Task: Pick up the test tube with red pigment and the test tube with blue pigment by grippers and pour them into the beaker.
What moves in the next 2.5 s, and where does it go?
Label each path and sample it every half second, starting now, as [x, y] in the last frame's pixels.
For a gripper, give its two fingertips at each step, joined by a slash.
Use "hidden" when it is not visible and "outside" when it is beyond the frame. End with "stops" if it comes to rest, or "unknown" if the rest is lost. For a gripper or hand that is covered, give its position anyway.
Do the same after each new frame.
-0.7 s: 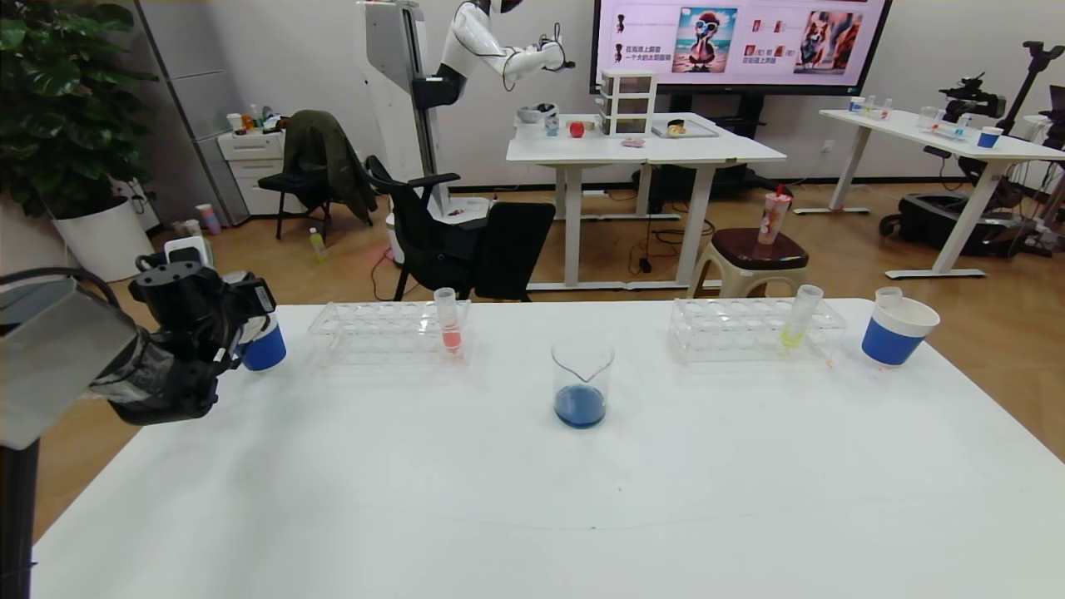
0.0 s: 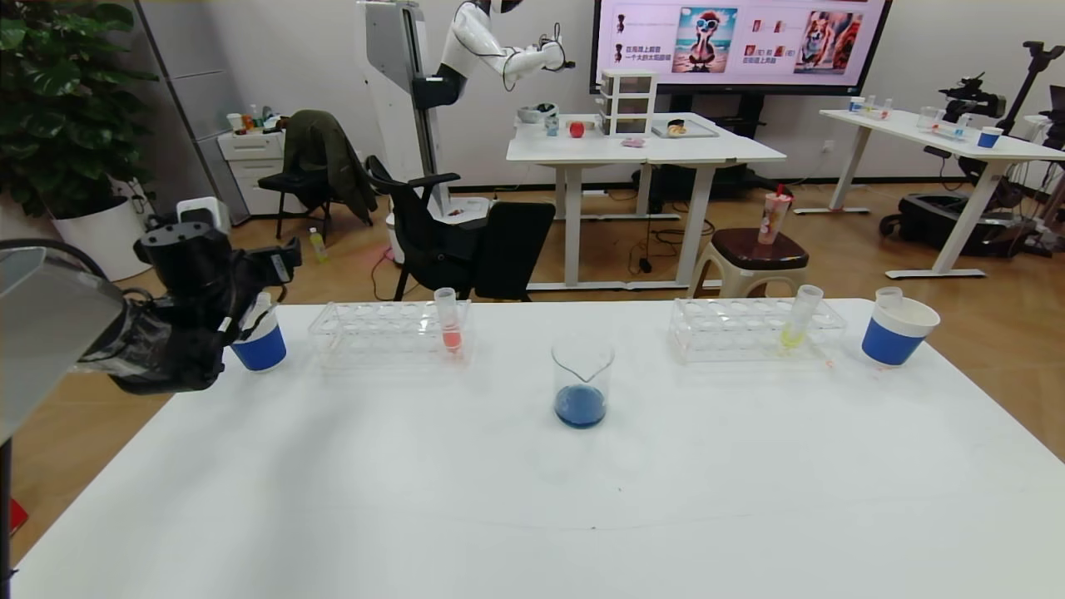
robot's left gripper: [225, 256]/[294, 244] [313, 212]/[385, 208] [212, 150]/[312, 153] outside/[34, 114] outside outside

